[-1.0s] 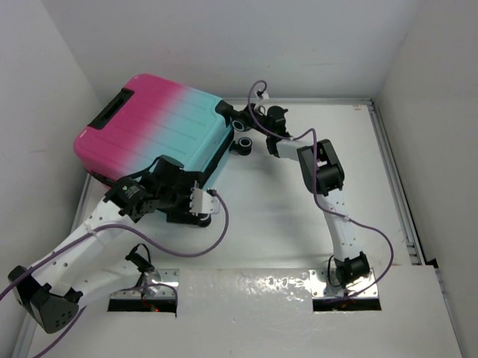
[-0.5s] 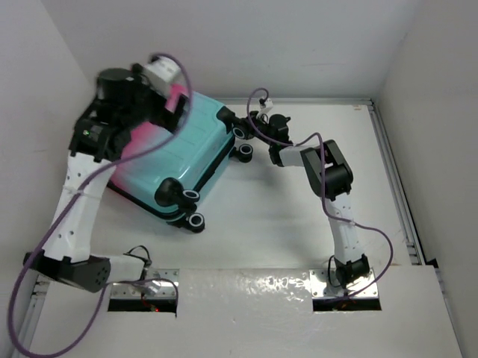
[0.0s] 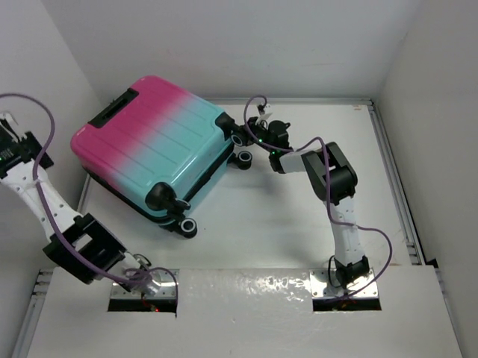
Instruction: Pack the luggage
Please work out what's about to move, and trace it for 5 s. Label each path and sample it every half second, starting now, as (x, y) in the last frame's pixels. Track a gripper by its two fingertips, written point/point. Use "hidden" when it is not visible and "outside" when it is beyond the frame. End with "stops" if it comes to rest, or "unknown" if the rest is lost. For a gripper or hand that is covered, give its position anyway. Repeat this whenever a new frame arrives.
pink and teal suitcase: (156, 148) (160, 147) (177, 130) (175, 130) (174, 130) (173, 130) (174, 129) (175, 125) stops
robot's left gripper: (33, 169)/(46, 163) (83, 182)/(95, 178) (97, 125)/(114, 125) (90, 99)/(113, 98) (159, 113)/(179, 124) (154, 121)/(174, 133) (154, 120)/(173, 131) (153, 120)/(173, 131) (130, 107)/(155, 115) (36, 148)/(66, 142) (53, 175)/(81, 168)
robot's right gripper: (229, 132)/(229, 132) (232, 144)/(232, 144) (232, 165)/(232, 165) (231, 166)/(231, 166) (229, 167)/(229, 167) (236, 161)/(236, 161) (232, 158)/(232, 158) (238, 148)/(238, 148) (251, 152)/(260, 151) (336, 149)/(359, 159) (350, 162)/(375, 176)

